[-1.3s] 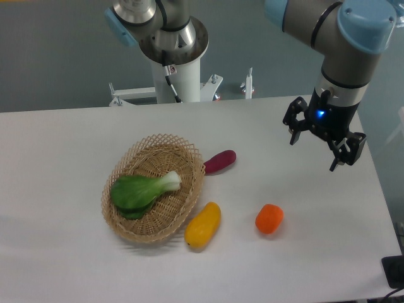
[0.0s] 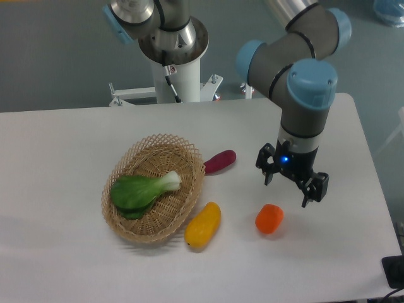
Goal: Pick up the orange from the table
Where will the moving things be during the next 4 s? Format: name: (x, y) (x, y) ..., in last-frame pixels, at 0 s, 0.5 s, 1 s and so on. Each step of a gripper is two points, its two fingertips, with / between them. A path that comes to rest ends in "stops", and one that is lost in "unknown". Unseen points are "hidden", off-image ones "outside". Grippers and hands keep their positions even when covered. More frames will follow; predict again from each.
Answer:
gripper: (304, 202)/(270, 182) (302, 212)/(269, 192) (300, 212)/(265, 193) (295, 215)/(263, 195) (283, 227)/(256, 204) (282, 224)/(255, 202) (276, 221)/(263, 210) (278, 222)/(266, 212) (282, 222)/(266, 213)

